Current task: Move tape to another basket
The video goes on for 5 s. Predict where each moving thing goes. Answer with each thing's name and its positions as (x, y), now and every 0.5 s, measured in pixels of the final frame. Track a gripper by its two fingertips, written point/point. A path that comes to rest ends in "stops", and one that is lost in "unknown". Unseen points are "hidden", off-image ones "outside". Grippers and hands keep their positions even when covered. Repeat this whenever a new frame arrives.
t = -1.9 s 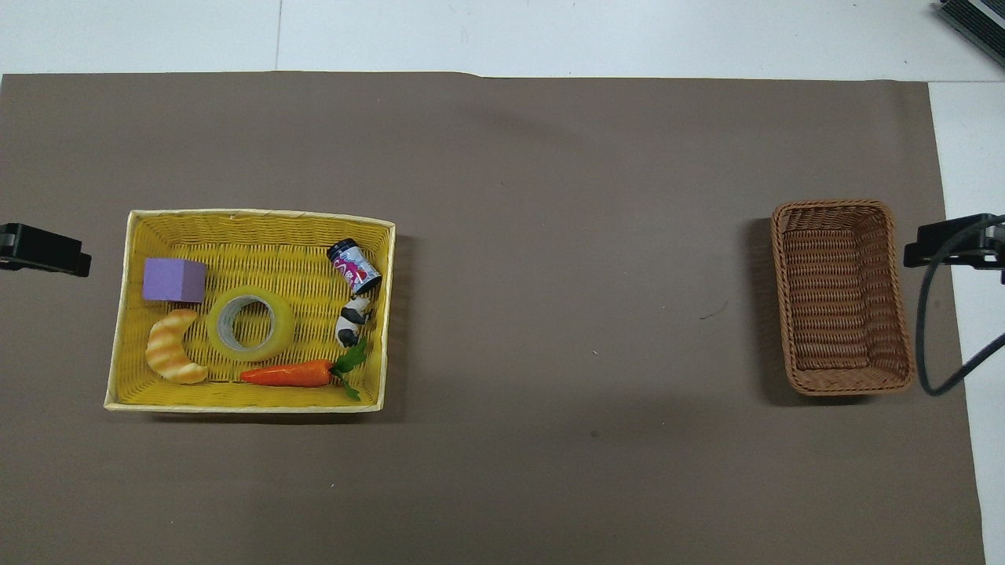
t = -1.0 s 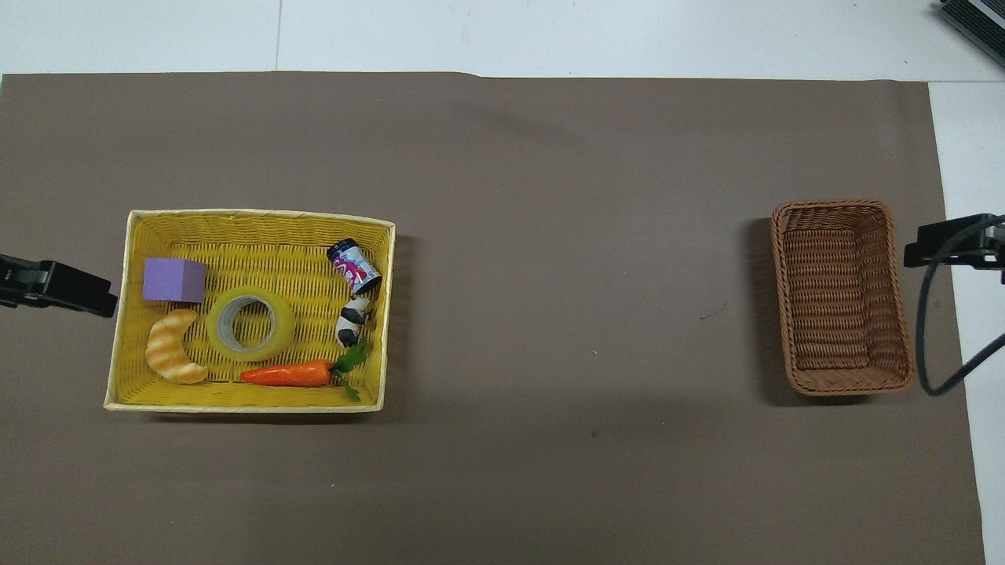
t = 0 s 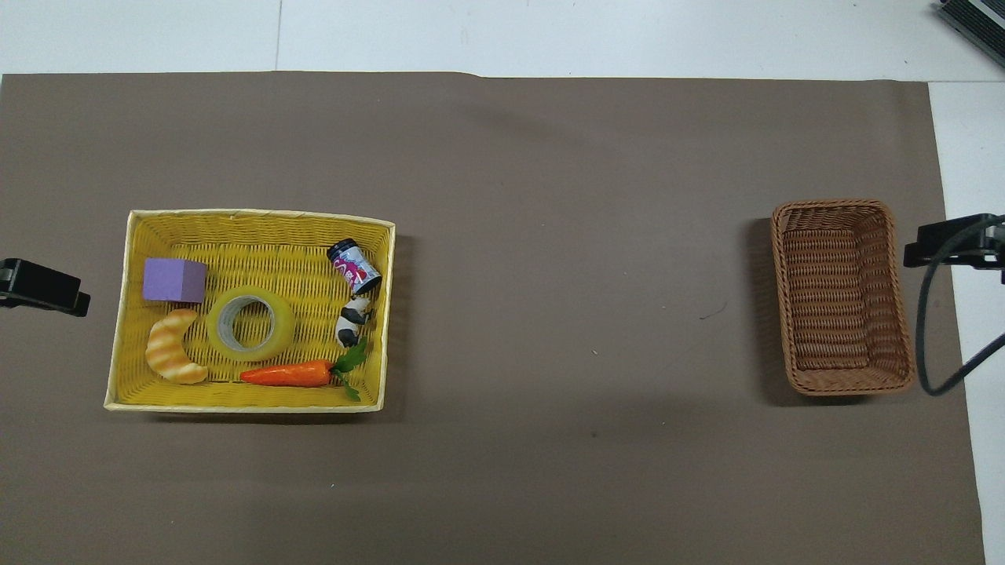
yellow tape roll: (251, 323) (251, 323) (251, 323) (251, 323) (251, 323) (251, 323) (251, 323) (251, 324) (249, 326) (245, 296) (331, 278)
robot's left gripper: (75, 304)/outside (75, 304)/outside (75, 304)/outside (75, 304)/outside (78, 298)/outside (146, 286)/(72, 286) (181, 300)/(114, 300) (228, 319)/(173, 322) (224, 327)/(211, 328) (213, 298)/(200, 300) (309, 282)/(294, 285)
robot's right gripper: (1002, 274)/(912, 257) (1002, 274)/(912, 257) (1002, 274)/(912, 257) (1002, 274)/(912, 257) (1002, 274)/(912, 257) (1002, 274)/(912, 257) (1002, 274)/(912, 257) (1002, 274)/(912, 257) (1002, 274)/(912, 257) (1002, 274)/(912, 257) (979, 263)/(888, 253)

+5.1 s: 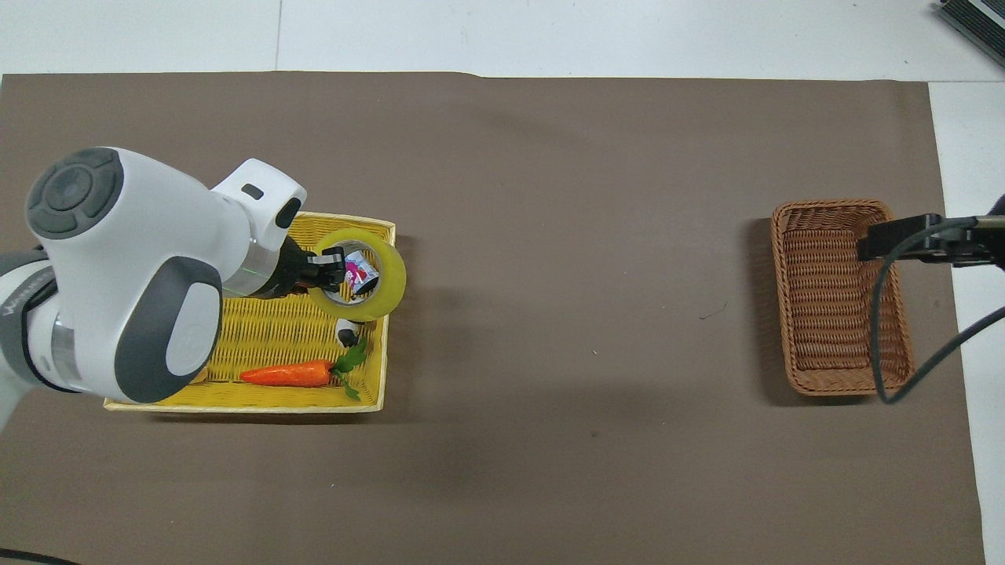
yellow tape roll: (358, 276) (461, 281) (554, 286) (595, 286) (602, 273) (609, 272) (645, 251) (720, 254) (861, 276) (904, 288) (873, 280)
robot's left gripper: (332, 281)/(317, 285) (441, 290)/(427, 295) (537, 287)/(523, 294) (575, 302)/(560, 308) (581, 278)/(568, 285) (588, 280)/(574, 287) (583, 236)/(538, 270) (444, 211)/(395, 257) (296, 206)/(236, 232) (166, 233)/(89, 234) (131, 240)/(47, 238)
robot's right gripper: (958, 258)/(869, 250) (780, 241)/(712, 237) (678, 251)/(624, 239) (649, 256)/(603, 239) (652, 261)/(607, 248) (641, 266)/(612, 260) (652, 267)/(629, 261) (718, 259)/(697, 254) (854, 282)/(843, 282) (870, 292)/(869, 292) (843, 284)/(842, 284)

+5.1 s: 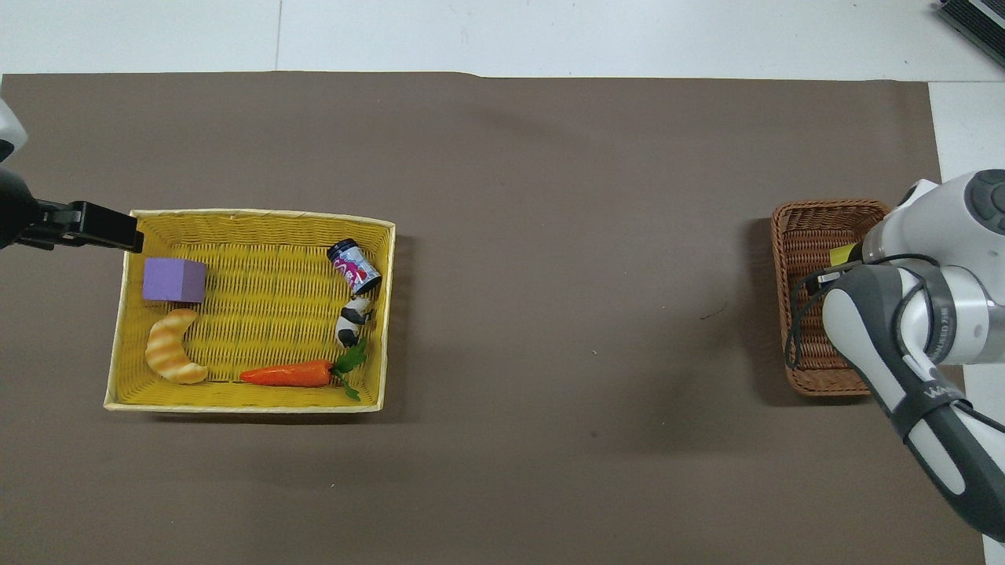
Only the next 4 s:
yellow tape roll: (864, 278) (853, 287) (828, 293) stops
robot's right gripper: (838, 286)/(838, 286) (835, 293)/(829, 294) (850, 283)/(799, 283) (869, 259)/(807, 257) (841, 259)/(774, 253) (938, 281)/(856, 268) (1000, 310)/(909, 293) (999, 312)/(907, 299) (991, 312)/(899, 299)

